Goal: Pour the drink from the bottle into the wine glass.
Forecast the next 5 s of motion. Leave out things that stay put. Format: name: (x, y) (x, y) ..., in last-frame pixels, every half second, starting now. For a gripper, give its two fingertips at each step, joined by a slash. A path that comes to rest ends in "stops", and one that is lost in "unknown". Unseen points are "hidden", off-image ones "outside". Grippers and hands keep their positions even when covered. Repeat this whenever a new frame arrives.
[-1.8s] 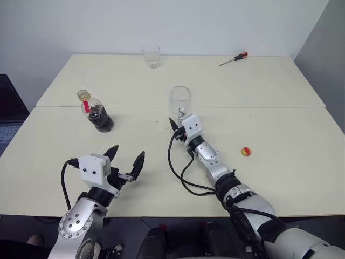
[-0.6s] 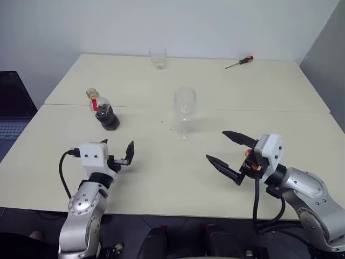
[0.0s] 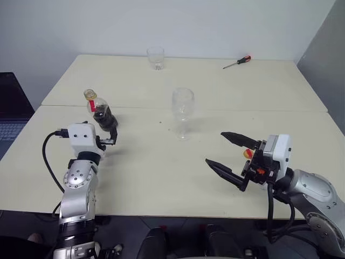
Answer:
plastic bottle with red label: (102, 112) (102, 112) (102, 112) (102, 112) (104, 111) (122, 94) (144, 86) (153, 80) (153, 77) (151, 71) (151, 69)
left gripper: (86, 122)/(114, 125) (88, 115)/(115, 117) (91, 109)/(116, 110) (93, 106)/(118, 107) (97, 104)/(114, 105) (117, 90)/(132, 92) (142, 81)/(155, 88) (153, 72)/(163, 84) (157, 67)/(162, 81) (157, 61)/(157, 77) (158, 60)/(155, 75)
right gripper: (205, 159)/(220, 133) (205, 144)/(223, 122) (205, 141)/(223, 120) (204, 154)/(220, 129) (204, 157)/(219, 132) (205, 149)/(221, 125) (199, 124)/(217, 102) (197, 116)/(216, 95) stops

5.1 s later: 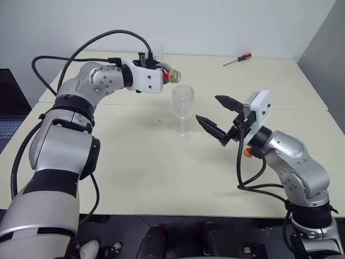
plastic bottle with red label: (151, 69) (150, 66) (151, 64) (151, 63) (151, 61) (151, 60) (151, 60) (152, 57) (156, 58) (152, 56) (141, 47)
left gripper: (158, 60)/(154, 75) (159, 58)/(153, 72) (160, 57)/(151, 70) (160, 56)/(151, 69) (160, 54)/(151, 67) (160, 53)/(151, 66) (160, 53)/(151, 66) (161, 50)/(151, 63) (162, 47)/(160, 64) (152, 45)/(160, 58) (136, 41)/(154, 47)
right gripper: (196, 115)/(215, 97) (194, 121)/(212, 101) (194, 121)/(211, 101) (194, 121)/(212, 101) (194, 121)/(212, 101) (194, 121)/(211, 101) (194, 121)/(211, 101) (194, 121)/(211, 101) (194, 121)/(212, 100) (194, 122)/(212, 102) (194, 125)/(211, 105)

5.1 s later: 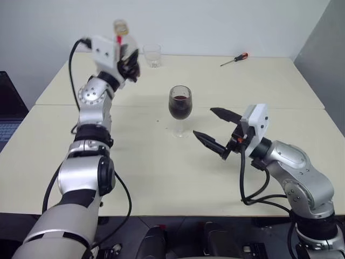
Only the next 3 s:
plastic bottle with red label: (127, 51) (106, 79) (93, 104) (106, 111) (106, 112) (106, 112) (108, 113)
left gripper: (122, 46)/(138, 49) (99, 75)/(115, 75) (84, 99)/(100, 98) (98, 105)/(114, 104) (94, 110)/(118, 110) (102, 132)/(126, 132) (124, 151)/(146, 149)
right gripper: (193, 131)/(210, 109) (193, 145)/(209, 121) (193, 156)/(208, 131) (192, 153)/(209, 128) (196, 153)/(212, 130) (214, 159)/(232, 141) (236, 151)/(260, 144)

